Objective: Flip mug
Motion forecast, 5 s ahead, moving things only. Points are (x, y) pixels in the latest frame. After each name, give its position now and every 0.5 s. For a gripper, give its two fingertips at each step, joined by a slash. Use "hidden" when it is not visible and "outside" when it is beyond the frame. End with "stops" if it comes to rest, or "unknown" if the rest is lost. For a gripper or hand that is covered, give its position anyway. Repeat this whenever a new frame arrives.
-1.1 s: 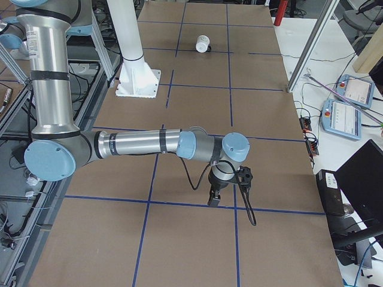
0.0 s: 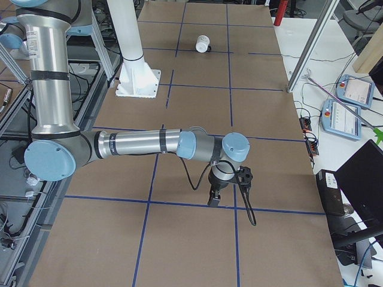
white mug with black handle: (203, 44) (203, 44) (203, 44) (203, 44) (203, 44) (203, 44) (203, 44) (202, 44) (203, 45) (206, 48) (210, 52)
robot's left gripper: (212, 1)/(210, 4) (209, 6)/(208, 10) (206, 16)/(204, 19) (206, 27)/(206, 30) (204, 34)/(204, 34) (204, 39)/(203, 38) (203, 43)/(202, 40) (200, 46)/(199, 40) (200, 47)/(200, 45) (203, 46)/(203, 46) (209, 50)/(209, 50)

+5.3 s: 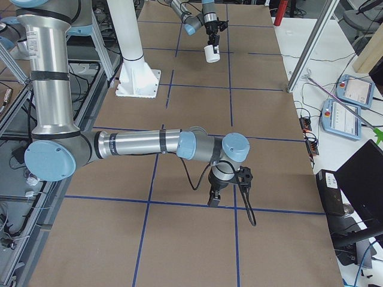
white mug with black handle: (212, 54) (210, 64) (207, 74) (203, 81) stops
robot's left gripper: (213, 56)/(213, 56) (215, 68)/(215, 68) (207, 80)/(207, 81) (203, 85)/(204, 87) (202, 72)/(205, 78) (210, 42)/(211, 48) (217, 14)/(215, 21) outside/(211, 6) outside/(207, 3) stops

